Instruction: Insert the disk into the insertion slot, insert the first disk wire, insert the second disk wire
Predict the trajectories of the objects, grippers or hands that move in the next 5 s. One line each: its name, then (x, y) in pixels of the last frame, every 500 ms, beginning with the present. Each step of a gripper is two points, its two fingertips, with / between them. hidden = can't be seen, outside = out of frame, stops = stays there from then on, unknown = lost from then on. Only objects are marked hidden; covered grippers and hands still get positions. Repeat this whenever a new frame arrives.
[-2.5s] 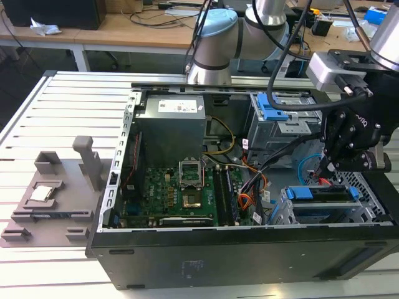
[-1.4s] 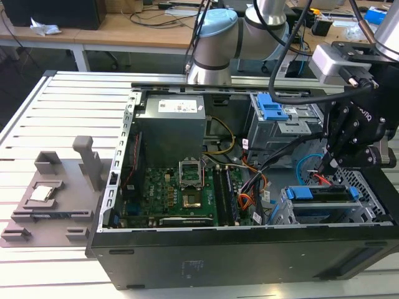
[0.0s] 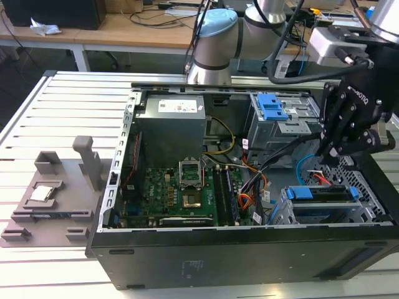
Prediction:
gripper: (321, 162)/(324, 169) (322, 152)/(326, 159) (328, 153)/(333, 160) (331, 158)/(336, 164) (329, 162)/(334, 168) (330, 164)/(332, 167) (330, 164)/(333, 167) (330, 169)/(332, 172) (327, 174)/(330, 178) (327, 175)/(330, 178) (325, 177)/(328, 181)

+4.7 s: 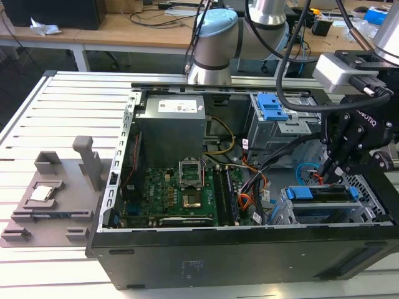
gripper: (326, 175)/(328, 178) (325, 178)/(327, 181) (324, 179)/(326, 182) (324, 180)/(326, 183) (323, 181)/(325, 185) stops

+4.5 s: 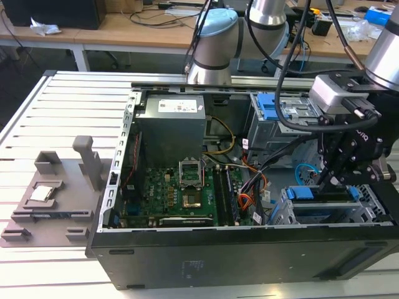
gripper: (322, 183)/(324, 187) (322, 184)/(324, 188) (321, 187)/(323, 190) (322, 186)/(324, 189) (323, 185)/(325, 188) (323, 187)/(325, 190) (323, 187)/(325, 190) (322, 187)/(324, 191) (321, 185)/(326, 192) (329, 174)/(334, 181) (337, 169)/(337, 169)

